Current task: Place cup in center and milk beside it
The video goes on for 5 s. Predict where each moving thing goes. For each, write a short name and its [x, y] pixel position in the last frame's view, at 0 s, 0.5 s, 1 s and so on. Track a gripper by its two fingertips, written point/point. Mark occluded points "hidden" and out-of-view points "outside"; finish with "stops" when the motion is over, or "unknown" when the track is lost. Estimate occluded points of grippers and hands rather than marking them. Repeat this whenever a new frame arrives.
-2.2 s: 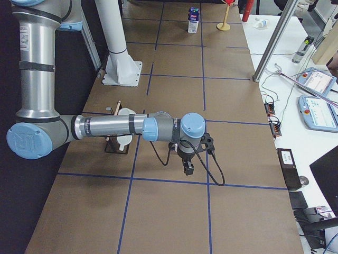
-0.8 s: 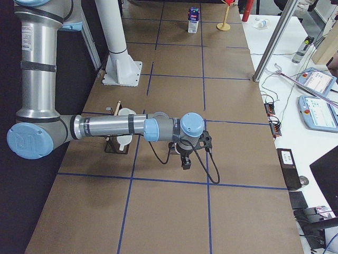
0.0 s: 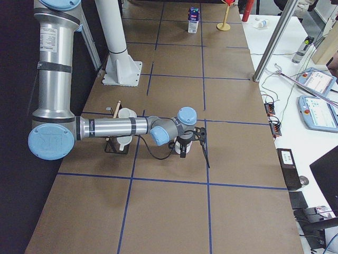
white cup with dark handle: [183, 147] [185, 139] [191, 107] [196, 80] [196, 78] [196, 76] [196, 76] [196, 76] hidden hidden hidden
left gripper: [183, 158]/[183, 148] [185, 147]/[186, 139] [192, 113]/[193, 106] [196, 85]/[198, 79] [195, 82]/[197, 76] [195, 81]/[197, 76] [197, 87]/[199, 81] [200, 93]/[201, 87] [199, 95]/[200, 90] [199, 98]/[200, 93] [198, 98]/[199, 93]

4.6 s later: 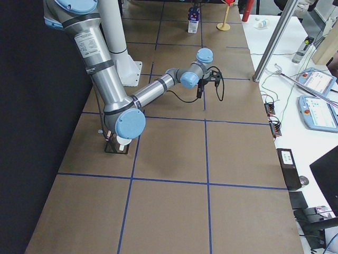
blue and white milk carton: [193, 20] [195, 20] [197, 20] [198, 37] [199, 54] [198, 60] stops
left gripper: [199, 98]/[200, 93] [198, 98]/[199, 93] [198, 99]/[199, 93] [196, 100]/[197, 95] [194, 102]/[195, 97] [194, 102]/[195, 97] [195, 104]/[196, 99] [196, 106]/[197, 101] [201, 122]/[201, 117] [202, 141]/[202, 137] [203, 161]/[202, 157]
right gripper: [196, 10]/[196, 7] [197, 10]/[197, 7] [198, 10]/[198, 7] [199, 28]/[199, 25] [201, 45]/[201, 42] [200, 51]/[200, 48] [201, 42]/[201, 39] [202, 32]/[202, 30] [201, 19]/[201, 16] outside outside

